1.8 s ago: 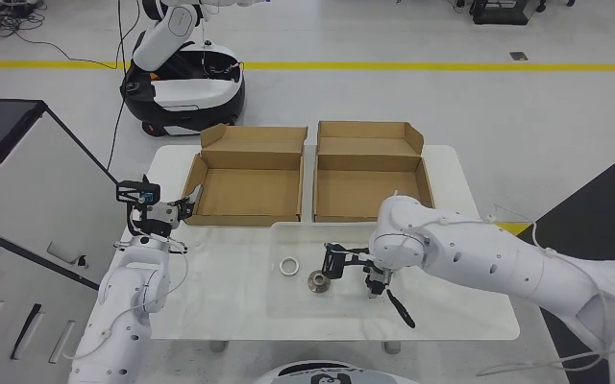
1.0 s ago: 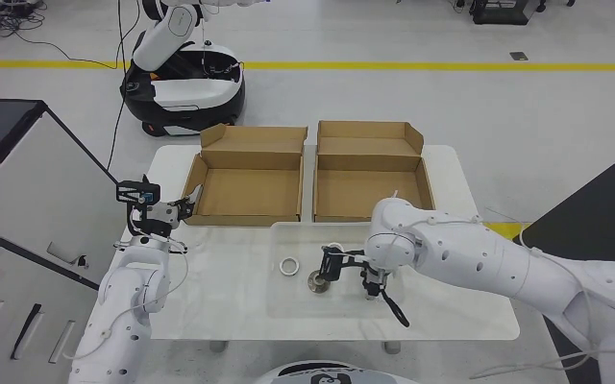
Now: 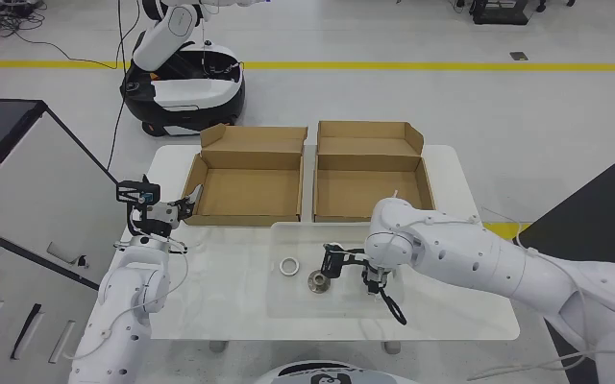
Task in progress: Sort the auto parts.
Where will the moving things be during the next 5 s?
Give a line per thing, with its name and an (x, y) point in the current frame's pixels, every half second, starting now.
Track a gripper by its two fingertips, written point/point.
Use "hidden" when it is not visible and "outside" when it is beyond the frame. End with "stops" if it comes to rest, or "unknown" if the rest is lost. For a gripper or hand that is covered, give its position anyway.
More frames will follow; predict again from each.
small silver bolt: hidden hidden hidden hidden (351, 242) (362, 227) (368, 218) (367, 216) (387, 210) (432, 204) (468, 204)
robot's right gripper: (371, 295)/(374, 275) (372, 284)/(372, 283) (366, 274)/(366, 273) (353, 266)/(353, 265) (355, 240)/(355, 240) (364, 225)/(364, 225) (371, 215)/(371, 214) (368, 215)/(368, 214) (389, 205)/(388, 205) (435, 206)/(433, 206) (463, 206)/(461, 206)

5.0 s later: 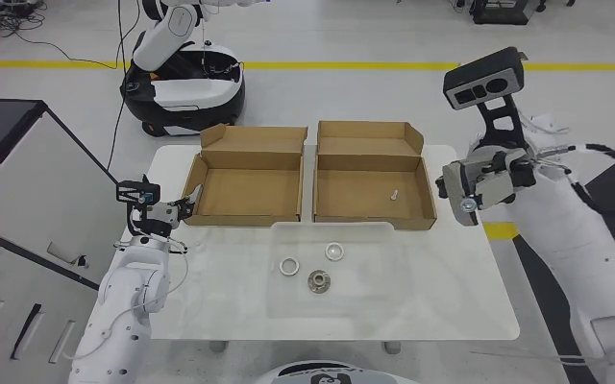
small silver bolt: (468, 204) (460, 178) (416, 161) (436, 151) (462, 130) (440, 135) (453, 130) (485, 119) (489, 120) (465, 117) (428, 113)
robot's right gripper: (463, 206)/(461, 206) (455, 181)/(453, 181) (415, 165)/(413, 165) (437, 155)/(435, 156) (463, 132)/(461, 133) (440, 138)/(438, 138) (439, 142)/(438, 143) (489, 121)/(487, 122) (482, 128)/(480, 129) (482, 128)/(480, 129) (418, 115)/(418, 116)

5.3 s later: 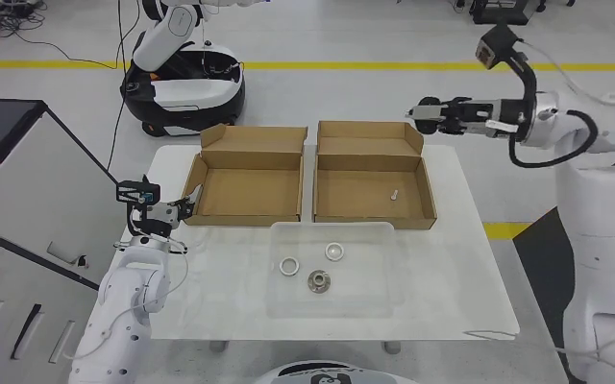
small silver bolt: (409, 113) (385, 98) (381, 119) (382, 148) hidden hidden hidden hidden hidden (378, 200) (378, 200)
robot's right gripper: (409, 116)/(409, 116) (386, 97)/(386, 97) (382, 114)/(382, 114) (384, 148)/(385, 148) (384, 173)/(384, 173) (380, 190)/(381, 189) (380, 198)/(380, 198) (379, 199)/(379, 199) (370, 200)/(383, 194) (366, 189)/(382, 182) (362, 169)/(382, 163)

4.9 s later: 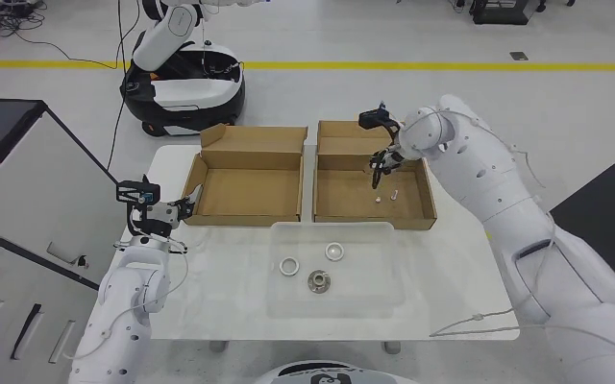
robot's left gripper: (142, 179)/(204, 187) (142, 179)/(204, 187) (142, 179)/(204, 187) (142, 179)/(204, 187) (142, 179)/(204, 187) (142, 179)/(204, 187) (148, 168)/(212, 183) (190, 154)/(249, 198) (241, 162)/(281, 225) (275, 174)/(299, 241) (288, 183)/(309, 251)
robot's right gripper: (364, 173)/(383, 166) (354, 162)/(382, 155) (375, 154)/(394, 156) (441, 144)/(426, 158) (503, 142)/(455, 163) stops

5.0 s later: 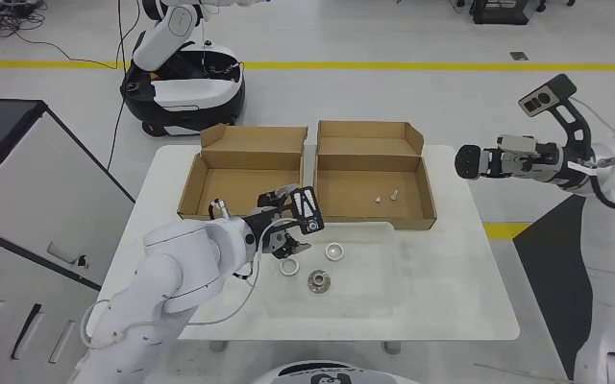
robot's left gripper: (288, 183)/(309, 251) (288, 183)/(309, 251) (303, 194)/(318, 262) (327, 219)/(333, 289) (326, 227)/(333, 291) (333, 248)/(334, 279) (334, 249)/(334, 271) (336, 246)/(335, 261) (335, 247)/(334, 257) (334, 246)/(334, 259) (335, 242)/(335, 267)

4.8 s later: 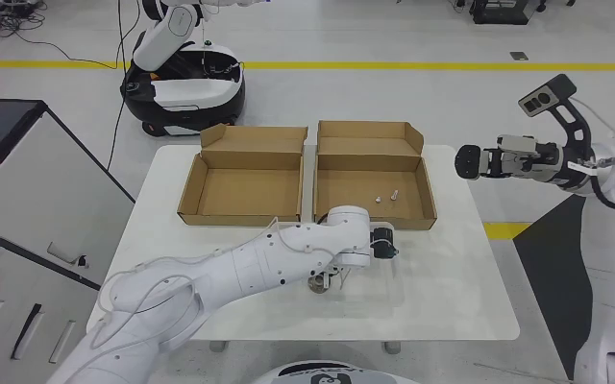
robot's left gripper: (335, 243)/(335, 264) (336, 245)/(335, 271) (336, 250)/(336, 287) (336, 256)/(336, 287) (338, 259)/(339, 284) (337, 259)/(338, 284) (338, 258)/(339, 283) (338, 260)/(339, 287) (336, 262)/(338, 285) (338, 273)/(338, 273) (345, 264)/(345, 265)

